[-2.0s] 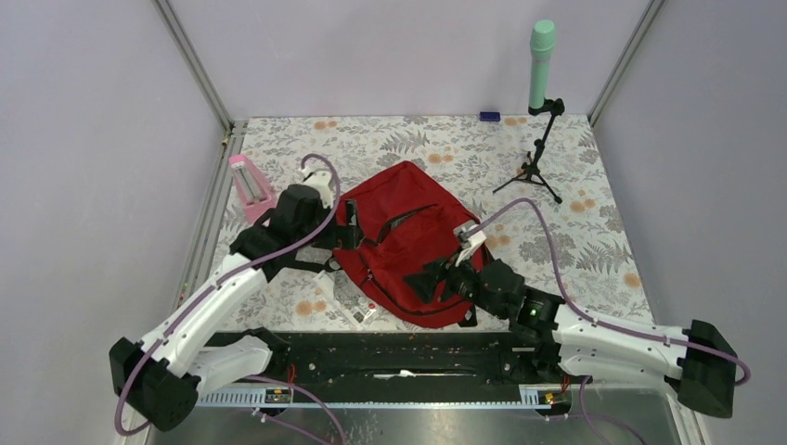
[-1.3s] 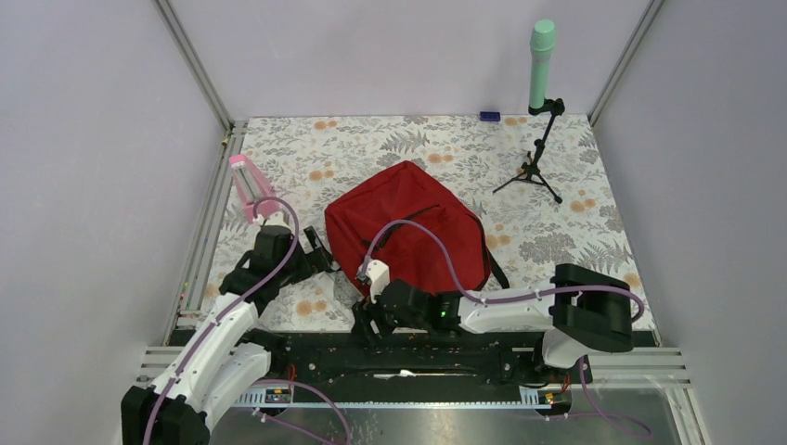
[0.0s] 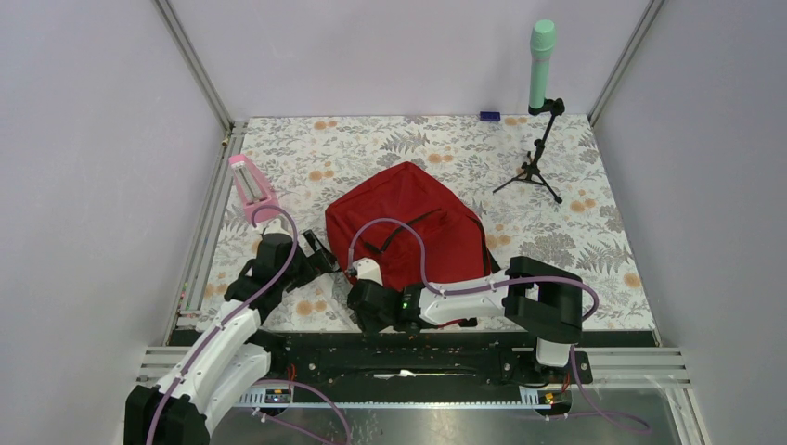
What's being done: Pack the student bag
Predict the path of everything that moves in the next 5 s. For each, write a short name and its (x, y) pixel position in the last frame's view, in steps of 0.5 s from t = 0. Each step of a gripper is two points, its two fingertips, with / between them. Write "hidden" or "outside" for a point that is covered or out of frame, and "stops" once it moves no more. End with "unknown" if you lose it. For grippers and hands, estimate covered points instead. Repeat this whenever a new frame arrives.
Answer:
flat white stationery packet: (347, 299) (346, 299) (350, 301) (382, 293) (388, 244) (376, 215) (381, 230) (379, 229) (377, 224) (378, 226) (387, 226)
robot's left gripper: (307, 273)/(334, 258) (304, 273)/(332, 258) (293, 242)/(325, 232) (315, 236)/(342, 250) (338, 226)/(357, 246) (358, 218)/(377, 241) (382, 229)/(391, 253) (387, 237)/(387, 237) (385, 235)/(385, 235) (388, 240)/(388, 240) (387, 243)/(387, 245)
robot's right gripper: (359, 324)/(368, 319) (366, 320)/(366, 320) (347, 324)/(347, 324) (374, 256)/(374, 256) (380, 211)/(380, 211) (374, 208)/(374, 208) (375, 209)/(375, 209) (378, 204)/(381, 202) (404, 199)/(428, 184) (384, 233)/(391, 217) (383, 231)/(383, 231)

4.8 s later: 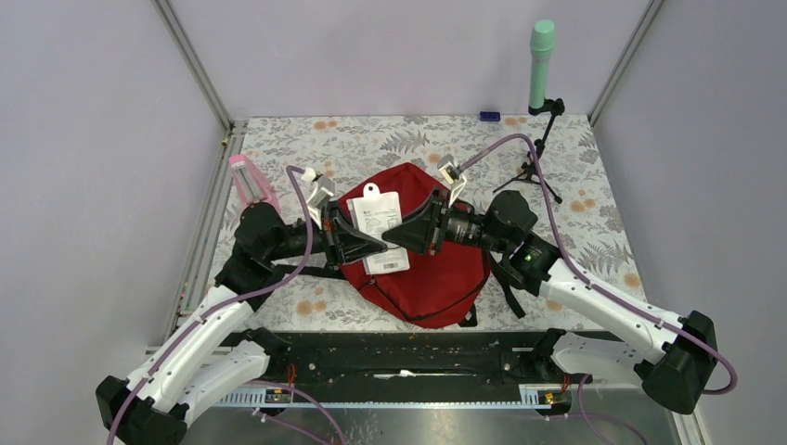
red backpack: (407, 245) (407, 245) (407, 245) (407, 245) (407, 245) (408, 246) (408, 247) (409, 246) (412, 244) (419, 237) (419, 231)
flat white stationery packet: (379, 230) (407, 218) (460, 231) (448, 258) (434, 266) (425, 254) (417, 242) (413, 233) (415, 228) (413, 213) (405, 205)
robot's left gripper: (387, 243)/(387, 243) (372, 217)/(388, 239) (376, 224)/(405, 241) (386, 227)/(400, 237) (393, 229)/(393, 229) stops
robot's right gripper: (382, 234)/(384, 229) (408, 218)/(408, 218) (464, 226)/(464, 226) (452, 256)/(452, 256) (431, 271)/(431, 271) (414, 248)/(414, 248) (414, 231)/(414, 231) (420, 224)/(420, 224) (423, 219)/(423, 219) (415, 206)/(415, 206) (396, 205)/(396, 205)

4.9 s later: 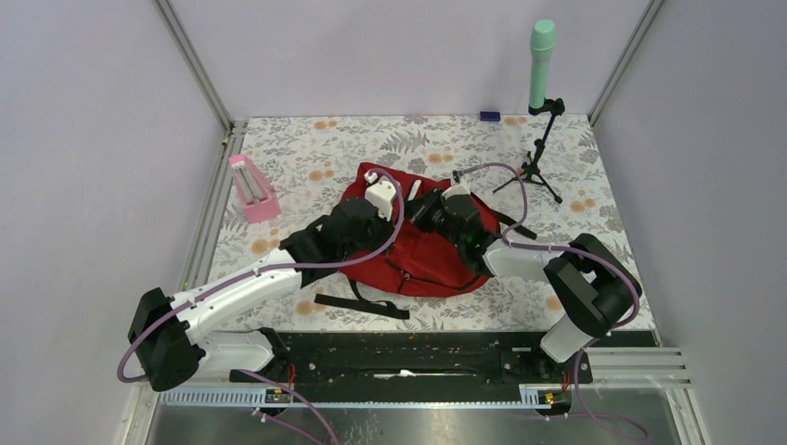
robot's left gripper: (395, 230)/(396, 231) (391, 230)/(392, 230) (383, 229)/(398, 236) (356, 219)/(387, 231) (324, 235)/(349, 230) (330, 238)/(350, 231) (340, 239)/(353, 234) (346, 239)/(350, 237) (348, 239)/(348, 239) (340, 237)/(340, 237) (334, 234)/(350, 233)
robot's right gripper: (397, 205)/(397, 205) (376, 212)/(376, 212) (373, 217)/(379, 218) (399, 221)/(417, 221) (413, 233)/(429, 223) (367, 263)/(378, 242) (376, 257)/(384, 239) (381, 255)/(386, 240) (387, 245)/(387, 245) (391, 227)/(391, 227) (392, 222)/(392, 222)

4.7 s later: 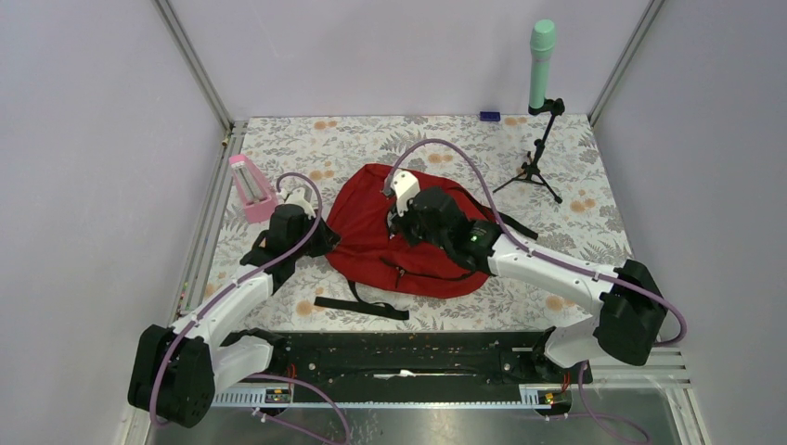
robot's left gripper: (338, 237)/(338, 237) (354, 229)/(374, 237) (382, 238)/(402, 255) (380, 236)/(398, 247) (390, 243)/(390, 243) (385, 253)/(385, 253) (381, 256)/(381, 256) (378, 258)/(378, 258) (377, 258)/(377, 258) (363, 255)/(381, 264) (348, 266)/(371, 259)
robot's right gripper: (396, 221)/(396, 221) (389, 228)/(389, 228) (388, 229)/(388, 229) (388, 229)/(388, 229) (389, 228)/(389, 228) (394, 198)/(394, 198) (389, 212)/(396, 208) (371, 231)/(386, 225) (370, 235)/(384, 230) (372, 236)/(372, 236) (384, 227)/(384, 227)

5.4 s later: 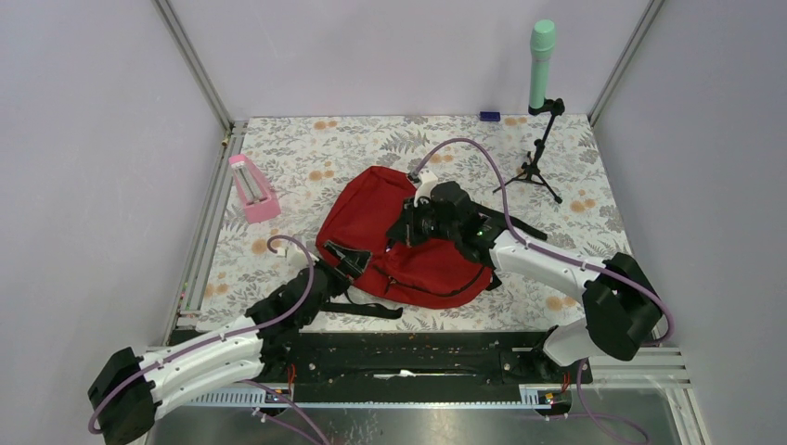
robot's left gripper: (351, 269)/(369, 252) (364, 266)/(378, 252) (374, 258)/(378, 254) (373, 252)/(373, 252) (367, 258)/(367, 258) (359, 266)/(359, 266) (348, 270)/(348, 270) (346, 273)/(346, 273) (326, 268)/(357, 259) (302, 234)/(332, 221) (258, 192)/(296, 182)
robot's right gripper: (388, 232)/(388, 232) (389, 234)/(389, 234) (385, 238)/(385, 238) (391, 225)/(391, 225) (402, 222)/(402, 222) (420, 202)/(420, 202) (433, 193)/(433, 193) (436, 202)/(436, 202) (430, 190)/(456, 186) (485, 202)/(514, 205) (539, 195)/(576, 201)

